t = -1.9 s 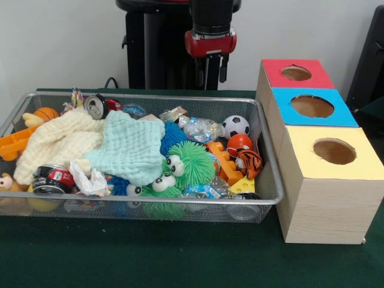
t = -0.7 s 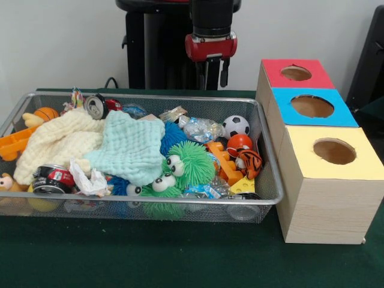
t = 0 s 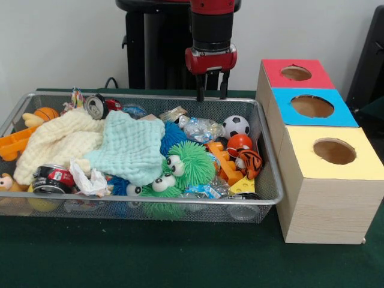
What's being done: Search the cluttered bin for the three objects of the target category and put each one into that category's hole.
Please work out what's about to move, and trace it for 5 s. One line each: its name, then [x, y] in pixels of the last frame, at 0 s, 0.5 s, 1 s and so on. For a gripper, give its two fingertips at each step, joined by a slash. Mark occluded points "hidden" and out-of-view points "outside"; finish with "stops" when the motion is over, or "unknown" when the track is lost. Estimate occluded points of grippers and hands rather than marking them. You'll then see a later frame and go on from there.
crushed clear plastic bottle: [202, 130] [202, 130] [202, 130] [202, 130] [202, 130] [203, 130] [203, 131] [203, 132] [204, 135] [207, 137] [209, 141]
gripper: [219, 98]/[202, 101] [218, 98]/[202, 101] [217, 99]/[200, 102] [210, 103]/[192, 106] [210, 106]/[191, 108] [218, 115]/[199, 118] [222, 122]/[204, 125] [212, 128]/[194, 132] [213, 133]/[196, 139] [216, 134]/[200, 140] [219, 138]/[205, 144]

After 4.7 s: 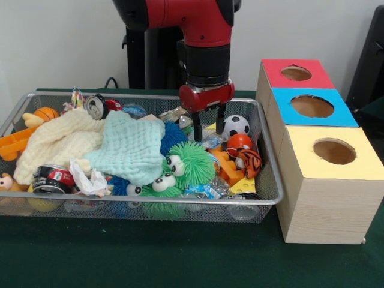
crushed clear plastic bottle: [207, 137] [210, 143] [210, 143] [211, 143] [210, 145] [209, 145] [209, 145] [209, 145] [205, 141] [207, 138] [212, 138]
gripper: [216, 134]/[201, 140] [222, 141]/[208, 147] [222, 141]/[209, 147] [222, 142]/[208, 148] [222, 143]/[208, 149] [218, 145]/[214, 147] [218, 145]/[214, 147] [218, 144]/[214, 146] [216, 140]/[212, 141] [205, 127]/[205, 127] [202, 123]/[202, 123]

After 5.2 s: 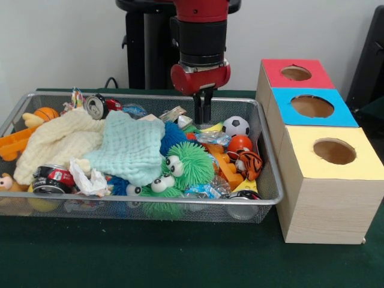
crushed clear plastic bottle: [212, 138] [212, 138] [212, 138] [212, 138] [212, 138] [212, 139] [210, 140] [205, 136] [200, 133] [197, 134] [194, 132]
gripper: [202, 123]/[202, 123] [214, 122]/[205, 125] [227, 121]/[212, 127] [226, 121]/[211, 127] [221, 123]/[205, 129] [234, 127]/[220, 134] [237, 135]/[225, 141] [230, 138]/[216, 145] [219, 141]/[203, 148] [222, 144]/[207, 151] [220, 147]/[211, 151]

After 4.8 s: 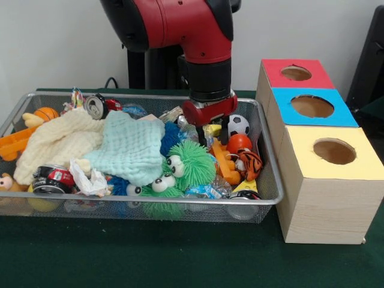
crushed clear plastic bottle: [196, 134] [191, 130] [191, 130] [183, 131] [185, 132] [185, 132] [185, 132] [184, 132] [173, 135] [173, 132] [175, 132]
orange toy building block: [225, 161] [226, 163] [226, 163] [220, 151] [224, 156] stops
gripper: [221, 146]/[207, 153] [217, 148]/[213, 150] [217, 148]/[213, 150] [213, 140]/[213, 140] [212, 123]/[195, 129] [213, 122]/[196, 129] [222, 123]/[206, 129] [224, 124]/[209, 132] [197, 124]/[181, 130] [190, 121]/[174, 128] [201, 122]/[187, 130]

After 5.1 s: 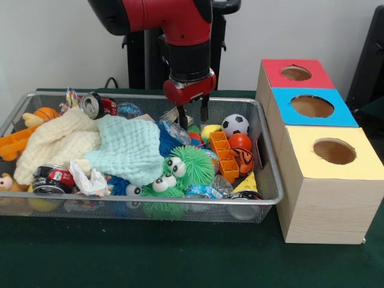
gripper: [201, 122]/[188, 130] [200, 120]/[186, 127] [198, 103]/[182, 109] [197, 91]/[179, 97] [196, 85]/[178, 91] [193, 85]/[174, 92] [192, 87]/[173, 94] [191, 87]/[173, 94] [194, 89]/[175, 96] [190, 100]/[171, 107] [181, 113]/[161, 121]

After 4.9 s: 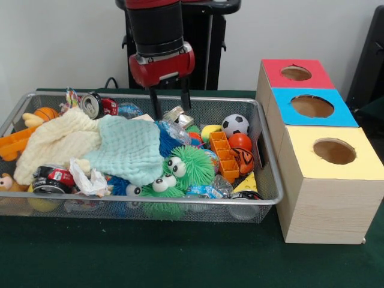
gripper: [182, 112]/[162, 119] [171, 116]/[151, 123] [169, 117]/[149, 124] [184, 118]/[165, 126] [197, 119]/[180, 127] [195, 120]/[178, 128] [172, 120]/[153, 127] [176, 120]/[158, 127] [187, 123]/[170, 131] [191, 127]/[175, 134] [189, 127]/[173, 135]

